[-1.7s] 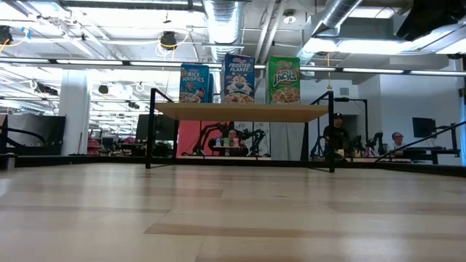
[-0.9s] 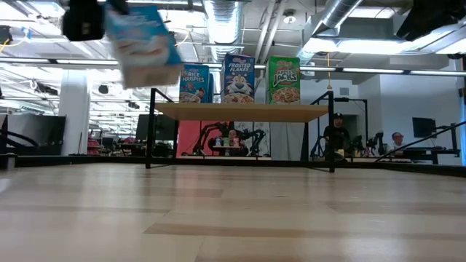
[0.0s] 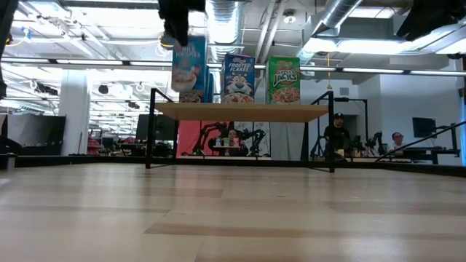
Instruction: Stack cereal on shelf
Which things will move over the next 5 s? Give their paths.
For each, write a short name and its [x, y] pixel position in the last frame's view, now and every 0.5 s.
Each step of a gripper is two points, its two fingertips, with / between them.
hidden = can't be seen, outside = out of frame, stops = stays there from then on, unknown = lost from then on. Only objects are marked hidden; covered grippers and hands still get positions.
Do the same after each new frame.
blue Rice Krispies box: [189, 64] [190, 74] [190, 75] [190, 76] [189, 77] [191, 78] stops
robot's left gripper: [187, 49]/[186, 45] [189, 61]/[187, 58] [189, 61]/[187, 58] [189, 63]/[187, 58] [188, 65]/[187, 60] [188, 65]/[187, 61] [190, 68]/[189, 65] [188, 70]/[187, 66] [186, 70]/[184, 66] [183, 71]/[181, 66] [176, 62]/[174, 57]

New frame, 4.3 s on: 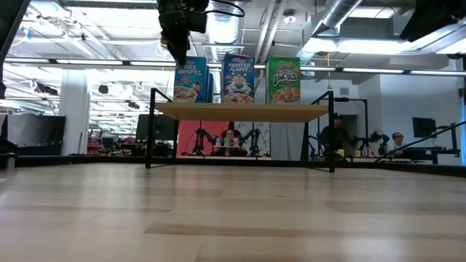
robot's left gripper: [186, 70]/[184, 65] [175, 71]/[173, 66] [179, 29]/[182, 22] outside [154, 0]/outside [142, 58]/[149, 45] [137, 90]/[145, 78] [132, 99]/[141, 88] [121, 113]/[130, 105] [114, 121]/[122, 114] [114, 120]/[122, 114]
robot's right gripper: [405, 47]/[416, 50] [405, 47]/[416, 50] [398, 40]/[409, 47] [330, 5]/[336, 20] outside [399, 12]/[401, 33] [383, 47]/[386, 65] [377, 64]/[382, 81] [377, 75]/[385, 94] stops

